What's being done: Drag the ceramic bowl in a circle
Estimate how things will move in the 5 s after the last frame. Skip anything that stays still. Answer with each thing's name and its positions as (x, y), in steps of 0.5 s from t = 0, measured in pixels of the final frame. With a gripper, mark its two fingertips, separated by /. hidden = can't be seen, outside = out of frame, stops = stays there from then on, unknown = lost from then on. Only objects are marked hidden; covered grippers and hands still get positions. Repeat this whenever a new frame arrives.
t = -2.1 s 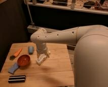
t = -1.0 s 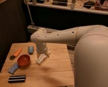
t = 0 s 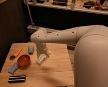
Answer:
red ceramic bowl: (24, 60) (24, 60) (24, 60) (24, 60) (24, 60) (24, 60) (24, 60) (23, 60) (23, 58) (22, 55) hidden
robot's right gripper: (38, 57)/(49, 56) (38, 57)/(49, 56) (33, 58)/(43, 55) (25, 58)/(35, 55) (26, 58)/(36, 56) (26, 61)/(36, 58) (25, 60)/(35, 57) (27, 58)/(30, 57) (26, 56)/(26, 56) (27, 53)/(27, 52) (33, 48)/(34, 48)

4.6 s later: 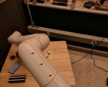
red ceramic bowl: (22, 55) hidden (39, 54) (39, 58) (33, 66) hidden hidden hidden hidden hidden hidden
blue plastic cup: hidden hidden hidden hidden hidden hidden hidden (54, 49) (52, 49) (49, 49) (47, 50)
white labeled bottle: (43, 58) hidden hidden hidden hidden hidden hidden (47, 62) stops
blue sponge: (14, 68) (14, 68) (14, 68) (14, 68) (14, 68) hidden hidden hidden hidden (8, 62) (8, 62)
robot's right gripper: (27, 52)/(28, 51) (35, 48)/(36, 47) (43, 51)/(43, 51) (44, 56)/(44, 56) (38, 62)/(38, 61) (27, 64)/(28, 64) (17, 64)/(17, 63) (16, 56)/(16, 55) (23, 47)/(24, 47) (37, 45)/(38, 45) (42, 48)/(43, 48)

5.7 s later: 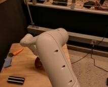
red ceramic bowl: (40, 63) (33, 70) (25, 72) (18, 67) hidden hidden hidden hidden (44, 60) (40, 65) (29, 69)
white labeled bottle: hidden hidden hidden (49, 62) (49, 62) (49, 62) (49, 62) hidden hidden hidden (53, 64)
robot's right gripper: (43, 58)/(44, 58) (36, 64)/(37, 64) (28, 66)/(29, 65) (20, 62)/(21, 61) (19, 55)/(20, 54) (26, 47)/(27, 47) (36, 46)/(36, 46) (42, 48)/(43, 47) (47, 53)/(48, 52) (45, 62)/(46, 61) (31, 64)/(32, 64)

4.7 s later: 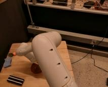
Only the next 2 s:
red ceramic bowl: (37, 68) (23, 69) (17, 67) (19, 60) (21, 55)
blue plastic cup: hidden (48, 52) (48, 52) (46, 53) (44, 53)
robot's right gripper: (40, 64)/(41, 63) (27, 64)/(27, 64) (21, 61)/(21, 61) (22, 55)/(22, 54) (30, 48)/(30, 48)

